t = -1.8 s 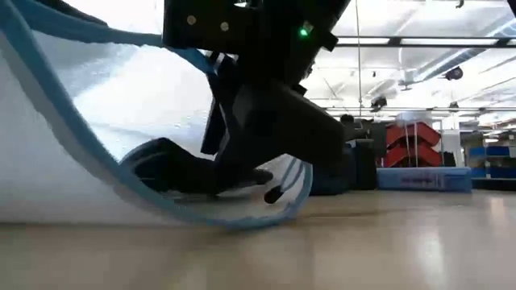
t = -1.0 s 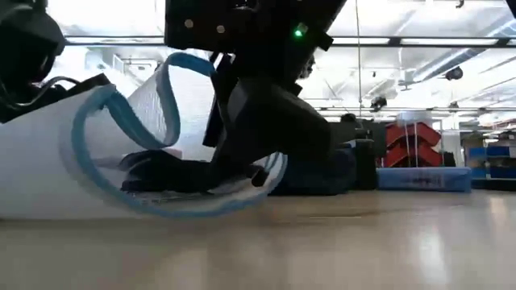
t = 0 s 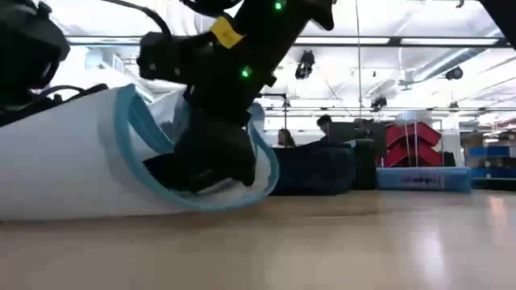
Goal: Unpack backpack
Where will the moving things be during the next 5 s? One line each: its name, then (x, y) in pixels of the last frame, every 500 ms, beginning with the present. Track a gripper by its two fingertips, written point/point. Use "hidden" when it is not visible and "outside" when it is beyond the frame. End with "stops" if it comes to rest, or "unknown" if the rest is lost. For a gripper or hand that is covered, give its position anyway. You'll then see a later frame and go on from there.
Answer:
black case with white strip: (198, 168) (187, 158) (192, 139) (218, 105) (292, 69) (363, 69) (431, 121) (498, 173) (500, 183) stops
small purple packet: (173, 192) (168, 193) (151, 199) (117, 213) hidden hidden hidden (189, 199) (192, 200) stops
left gripper: (109, 165)/(93, 169) (111, 150)/(95, 154) (109, 148)/(93, 152) (101, 165)/(85, 169) (106, 168)/(90, 172) (108, 169)/(92, 173) (106, 169)/(90, 173) (105, 169)/(89, 173) (105, 169)/(89, 173) (107, 164)/(91, 168) (108, 160)/(92, 164)
right gripper: (173, 187)/(169, 157) (156, 171)/(154, 137) (158, 138)/(159, 104) (189, 81)/(193, 52) (285, 45)/(289, 22) (370, 49)/(375, 30) (439, 111)/(445, 96) (508, 173)/(514, 161) (466, 125)/(502, 117) (290, 174)/(317, 157) (168, 203)/(184, 190)

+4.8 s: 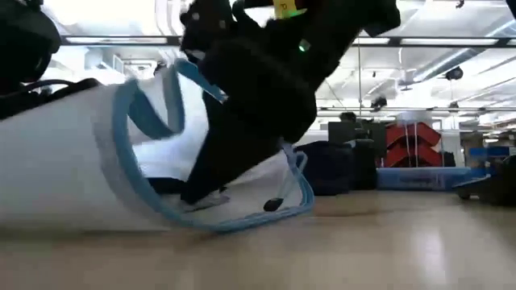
white mesh pouch with blue zipper: (145, 157) (142, 157) (143, 155) (145, 153) (148, 156) (152, 168) (149, 184) (147, 201) (145, 198) (143, 176) (140, 175)
small purple packet: (198, 200) (191, 204) (196, 131) (278, 65) (425, 76) (477, 124) (490, 137) (503, 149) (510, 156) stops
flat white packet: hidden hidden hidden (101, 199) (95, 200) (87, 202) hidden hidden hidden (81, 213) (81, 212)
light blue charger block: hidden (141, 193) (135, 195) (131, 197) (131, 197) (132, 197) hidden hidden hidden (137, 196) (137, 196)
left gripper: (109, 161)/(93, 165) (106, 155)/(90, 159) (100, 161)/(86, 165) (97, 168)/(85, 171) (100, 168)/(83, 172) (109, 170)/(74, 174) (121, 173)/(56, 177) (132, 176)/(39, 180) (120, 177)/(27, 179) (70, 175)/(24, 174) (36, 170)/(22, 172)
right gripper: (184, 204)/(206, 181) (165, 215)/(166, 205) (182, 133)/(185, 127) (277, 59)/(284, 55) (426, 76)/(433, 73) (442, 130)/(453, 127) (382, 147)/(396, 143) (322, 163)/(339, 159) (247, 167)/(269, 163) (152, 164)/(185, 160) (77, 189)/(113, 184)

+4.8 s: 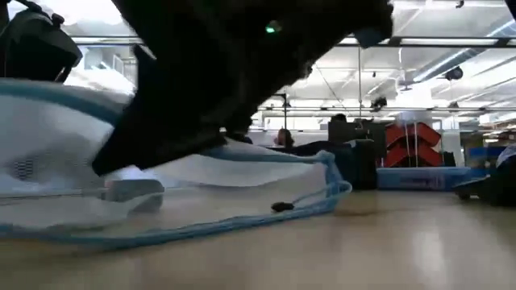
white mesh pouch with blue zipper: (141, 173) (138, 179) (139, 176) (144, 178) (148, 198) (145, 209) (145, 209) (145, 207) (145, 194) (148, 187) (153, 184)
flat white packet: (81, 211) (81, 215) (99, 210) (205, 171) (388, 134) (497, 156) (487, 176) stops
light blue charger block: (137, 196) hidden hidden (162, 195) (163, 195) hidden hidden hidden (157, 194) stops
left gripper: (36, 171)/(23, 172) (36, 168)/(21, 171) (64, 171)/(22, 173) (112, 178)/(24, 179) (123, 179)/(24, 182) (123, 179)/(24, 182) (123, 179)/(24, 182) (123, 179)/(24, 182) (123, 179)/(24, 182) (117, 179)/(35, 182) (109, 180)/(52, 182)
right gripper: (96, 174)/(141, 168) (49, 212)/(72, 208) (93, 206)/(101, 203) (225, 150)/(232, 146) (394, 118)/(398, 114) (514, 135)/(514, 131) (494, 125)/(495, 122) (381, 116)/(389, 116) (267, 138)/(286, 146) (206, 134)/(231, 151) (181, 112)/(208, 139)

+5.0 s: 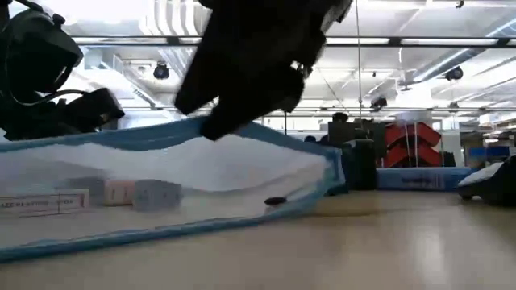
white mesh pouch with blue zipper: (153, 184) (145, 170) (141, 165) (140, 165) (138, 165) (136, 168) (135, 174) (133, 180) (136, 189) (139, 199) (141, 205)
light blue charger block: (157, 194) (157, 194) (160, 194) (157, 194) (150, 194) (147, 194) (150, 195) (154, 195) (254, 183) (377, 168) (451, 159)
playing card box: (40, 202) (49, 202) (69, 200) hidden hidden hidden hidden (73, 201) (67, 202) (60, 205) (56, 206)
left gripper: (109, 180)/(52, 182) (100, 180)/(70, 182) (97, 179)/(79, 181) (95, 176)/(78, 178) (91, 172)/(75, 175) (95, 169)/(68, 173) (110, 167)/(55, 171) (126, 165)/(43, 169) (136, 165)/(56, 170) (145, 165)/(77, 172) (151, 165)/(89, 173)
right gripper: (181, 112)/(208, 139) (159, 153)/(196, 155) (147, 173)/(190, 166) (130, 163)/(177, 158) (105, 142)/(156, 139) (96, 141)/(148, 138) (110, 172)/(161, 166) (124, 202)/(173, 193) (244, 195)/(266, 181) (391, 177)/(380, 158) (489, 169)/(465, 150)

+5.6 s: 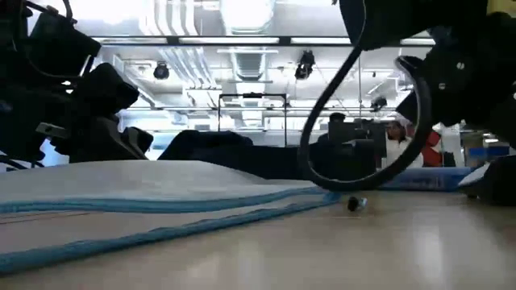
white mesh pouch with blue zipper: (141, 205) (134, 208) (134, 197) (141, 179) (142, 179) (143, 180) (144, 181) (148, 182) (153, 184) (153, 184) (155, 188)
pink charger block: hidden hidden hidden (132, 191) (131, 192) (126, 193) (121, 194) (120, 195) (121, 198) (116, 199) (93, 200)
playing card box: (56, 206) (61, 207) (73, 203) (85, 197) (78, 198) (62, 200) (46, 202) (37, 204) (38, 205) (36, 205) (33, 205)
left gripper: (151, 165)/(89, 173) (132, 173)/(81, 177) (114, 180)/(81, 181) (105, 184)/(89, 185) (94, 181)/(77, 183) (65, 173)/(49, 176) (37, 166)/(21, 169) (22, 161)/(6, 165) (24, 160)/(8, 164) (24, 158)/(8, 162) (35, 158)/(19, 162)
right gripper: (514, 177)/(514, 165) (395, 206)/(403, 194) (274, 203)/(293, 197) (187, 168)/(223, 176) (156, 163)/(203, 177) (132, 169)/(178, 173) (109, 175)/(152, 169) (94, 180)/(140, 171) (84, 180)/(142, 177) (60, 176)/(135, 175) (37, 187)/(122, 185)

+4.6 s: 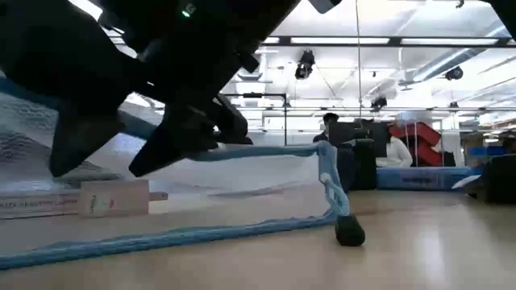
white mesh pouch with blue zipper: (153, 184) (155, 189) (157, 195) (157, 197) stops
pink charger block: (115, 199) (87, 201) (60, 202) (46, 204) (43, 205) (44, 206) (153, 162) (335, 87) hidden hidden hidden
left gripper: (24, 157)/(8, 161) (38, 159)/(21, 163) (51, 160)/(35, 164) (59, 161)/(43, 165) (64, 161)/(48, 165) (73, 169)/(54, 173) (96, 182)/(73, 185) (129, 197)/(101, 198) stops
right gripper: (55, 176)/(134, 175) (32, 190)/(119, 188) (9, 205)/(104, 201) (0, 198)/(92, 199) (0, 177)/(81, 187) (0, 209)/(85, 205) (133, 172)/(180, 163) (355, 81)/(332, 74) outside outside (484, 161)/(504, 153)

